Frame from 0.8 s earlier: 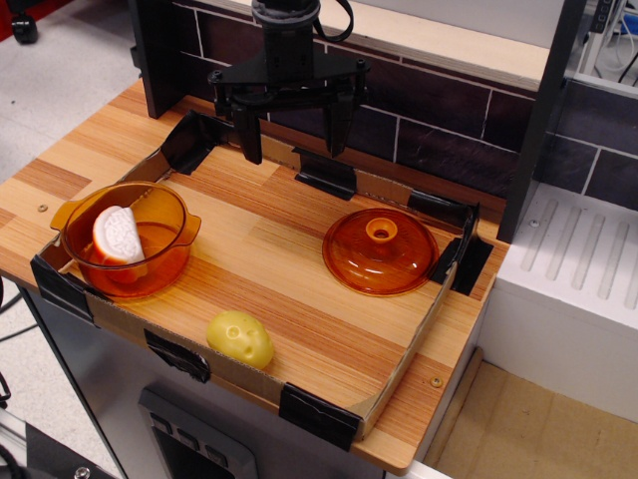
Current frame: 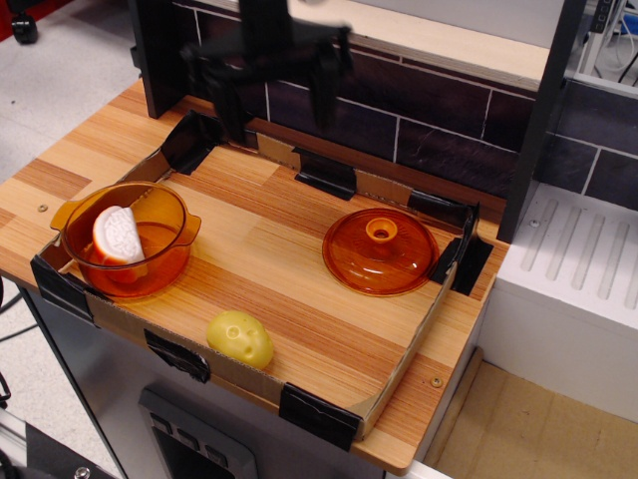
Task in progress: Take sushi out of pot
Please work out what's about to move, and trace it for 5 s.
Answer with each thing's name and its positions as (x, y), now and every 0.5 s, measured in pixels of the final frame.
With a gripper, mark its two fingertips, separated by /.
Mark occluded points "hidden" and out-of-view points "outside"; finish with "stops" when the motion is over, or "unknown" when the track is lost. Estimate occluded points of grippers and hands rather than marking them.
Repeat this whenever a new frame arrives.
white and orange salmon sushi: (119, 242) (119, 242) (119, 242) (119, 242) (119, 242) (119, 242) (119, 242) (119, 242) (125, 244) (136, 220) (153, 144)
black two-finger gripper: (237, 141)/(325, 129) (143, 137)/(233, 124) (73, 145)/(163, 133) (61, 189)/(148, 176) (61, 223)/(145, 208) (77, 240)/(160, 224) (84, 249)/(167, 234) (88, 263)/(170, 247) (97, 270)/(166, 256) (107, 247)/(170, 236) (124, 172)/(190, 163)

